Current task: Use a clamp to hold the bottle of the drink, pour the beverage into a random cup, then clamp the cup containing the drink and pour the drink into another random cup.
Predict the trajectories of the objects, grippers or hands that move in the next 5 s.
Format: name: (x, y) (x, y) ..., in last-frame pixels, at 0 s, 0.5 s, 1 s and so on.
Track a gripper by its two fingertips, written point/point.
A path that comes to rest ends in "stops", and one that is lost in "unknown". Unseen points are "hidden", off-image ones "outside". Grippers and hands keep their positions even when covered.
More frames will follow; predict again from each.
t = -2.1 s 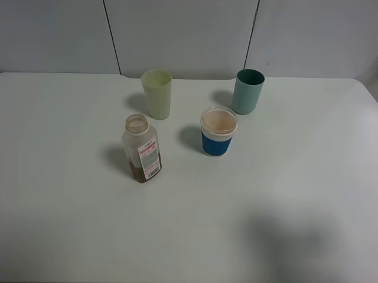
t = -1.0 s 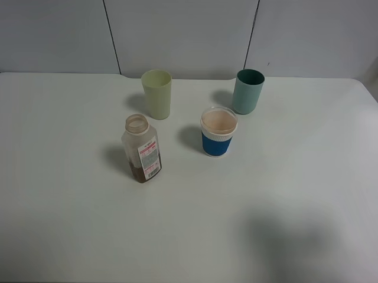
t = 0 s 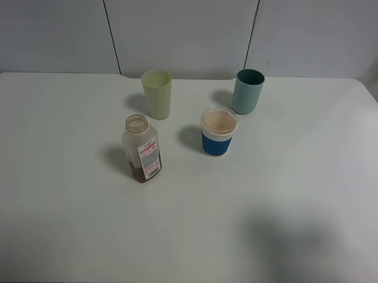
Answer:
black robot gripper: outside outside outside outside (28, 134)/(27, 127) (37, 137)/(35, 129) (50, 145)/(49, 138) (71, 149)/(70, 142) (94, 150)/(94, 144) (116, 151)/(117, 145) (126, 158)/(118, 145)

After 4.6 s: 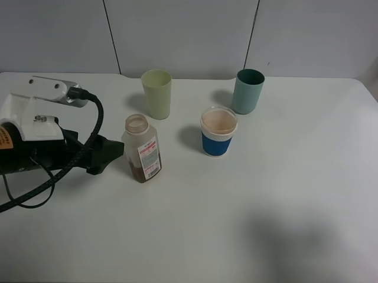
black robot gripper: (123, 152)/(123, 146) (127, 161)/(116, 145) (132, 170)/(109, 145) (145, 175)/(117, 147) (154, 179)/(124, 151) (156, 179)/(126, 152) (156, 180)/(126, 153) (160, 177)/(130, 150) (165, 171)/(135, 145) (169, 170)/(139, 145) (163, 167)/(140, 149)

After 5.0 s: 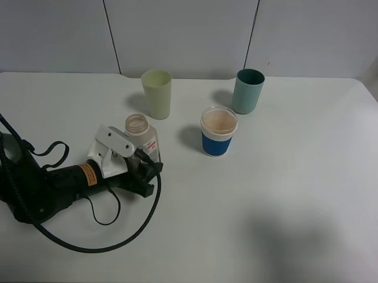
clear plastic drink bottle: (142, 150) (145, 150) (141, 141) (141, 131) (143, 119) (144, 114) (150, 100) (155, 94) (158, 92) (160, 88) (164, 87)
black robot gripper: (162, 166)/(140, 149) (163, 168)/(142, 151) (158, 160)/(137, 144) (156, 151)/(136, 135) (157, 140)/(137, 124) (158, 135)/(138, 119) (162, 122)/(143, 106) (163, 115)/(145, 98) (164, 111)/(147, 95) (166, 107)/(148, 91) (171, 106)/(153, 89)

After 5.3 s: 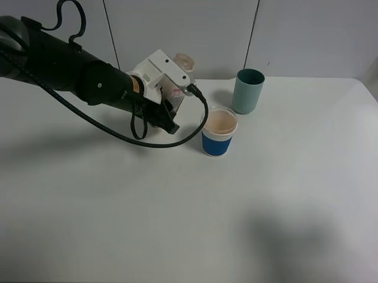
clear plastic drink bottle: (169, 87) (182, 84) (184, 84) (186, 84) (189, 80) (188, 77) (185, 83) (183, 88) (182, 89) (183, 89) (185, 86)
black robot gripper: (176, 107)/(158, 90) (188, 105)/(170, 88) (189, 104)/(173, 85) (191, 103)/(176, 81) (192, 98)/(180, 74) (191, 94)/(182, 69) (187, 98)/(182, 72) (184, 103)/(182, 76) (183, 104)/(182, 77) (183, 103)/(184, 76) (184, 100)/(186, 73)

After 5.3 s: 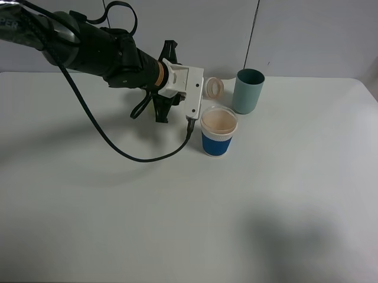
clear plastic drink bottle: (185, 84) (186, 84) (194, 74) (197, 73) (201, 73) (202, 72) (200, 74) (198, 78) (196, 80) (195, 82) (194, 84)
black robot gripper: (185, 98)/(187, 71) (185, 98)/(188, 71) (193, 89)/(196, 62) (195, 87)/(200, 61) (198, 86)/(204, 59) (199, 85)/(205, 58) (196, 87)/(204, 61) (193, 90)/(202, 64) (190, 92)/(201, 67) (188, 92)/(201, 68) (185, 93)/(200, 70)

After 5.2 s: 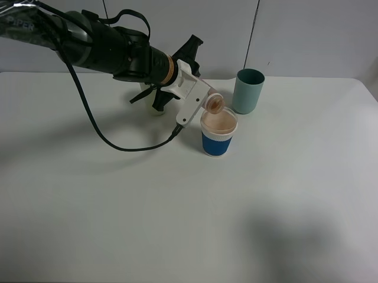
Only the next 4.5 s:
clear plastic drink bottle: (193, 84) (193, 84) (195, 80) (197, 75) (196, 76) (196, 76) (195, 76) (195, 75) (197, 70) (197, 69)
black robot gripper: (184, 93)/(200, 71) (185, 93)/(200, 70) (186, 89)/(202, 67) (187, 84)/(204, 62) (186, 84)/(204, 63) (185, 84)/(204, 63) (184, 84)/(204, 63) (184, 82)/(204, 63) (185, 77)/(206, 58) (185, 76)/(206, 57)

